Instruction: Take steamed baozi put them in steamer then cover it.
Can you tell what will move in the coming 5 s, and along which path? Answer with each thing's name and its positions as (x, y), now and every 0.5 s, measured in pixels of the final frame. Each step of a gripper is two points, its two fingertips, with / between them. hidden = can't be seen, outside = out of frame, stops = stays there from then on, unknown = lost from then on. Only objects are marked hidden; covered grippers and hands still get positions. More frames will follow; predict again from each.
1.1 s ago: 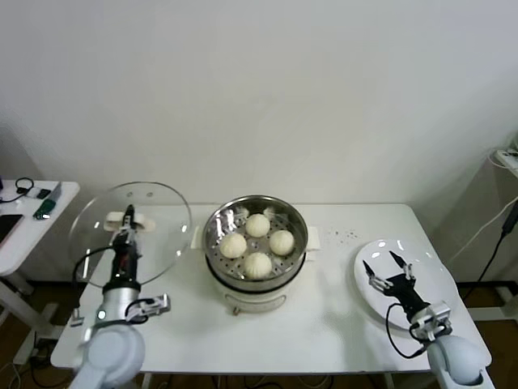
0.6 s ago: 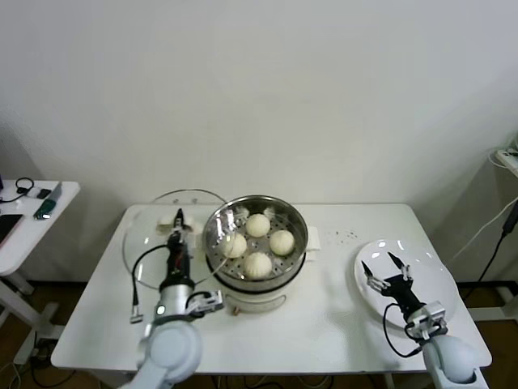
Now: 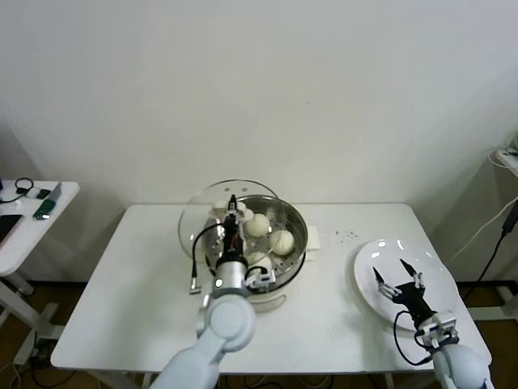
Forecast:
glass lid with white handle: (232, 224) (248, 230) (253, 235) stops
robot's left gripper: (227, 198)/(228, 200) (247, 201)/(247, 204) (256, 209)/(256, 211) (256, 209)/(256, 211) (257, 210)/(257, 212) (257, 211)/(258, 213) (255, 206)/(256, 214) (247, 201)/(252, 222) (230, 204)/(239, 227) (152, 215)/(178, 234) (115, 250)/(153, 256)
robot's right gripper: (404, 262)/(376, 269) (414, 266)/(385, 272) (416, 265)/(387, 271) (418, 265)/(389, 271) (419, 266)/(390, 272) (419, 266)/(390, 272) (421, 267)/(391, 273) (421, 267)/(392, 273) (420, 265)/(391, 271) (423, 263)/(394, 269) (418, 257)/(388, 263)

